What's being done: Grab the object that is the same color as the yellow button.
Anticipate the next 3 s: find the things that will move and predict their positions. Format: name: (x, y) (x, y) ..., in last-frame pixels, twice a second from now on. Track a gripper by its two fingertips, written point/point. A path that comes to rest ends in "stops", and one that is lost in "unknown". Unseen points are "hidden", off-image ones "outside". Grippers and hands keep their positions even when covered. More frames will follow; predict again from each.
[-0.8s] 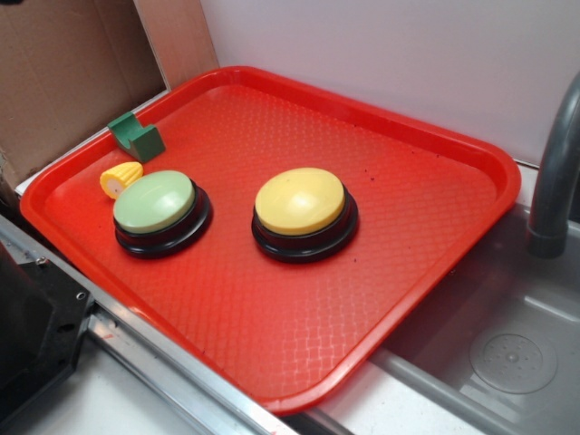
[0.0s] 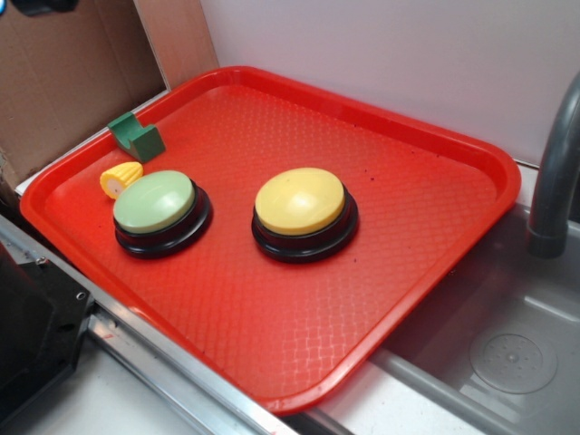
robot's right gripper: (4, 13)/(67, 7) (49, 73)/(116, 52) (68, 126)/(130, 102) (93, 163)/(152, 140) (109, 180)/(168, 161) (118, 184)/(163, 171) (129, 161)/(168, 151)

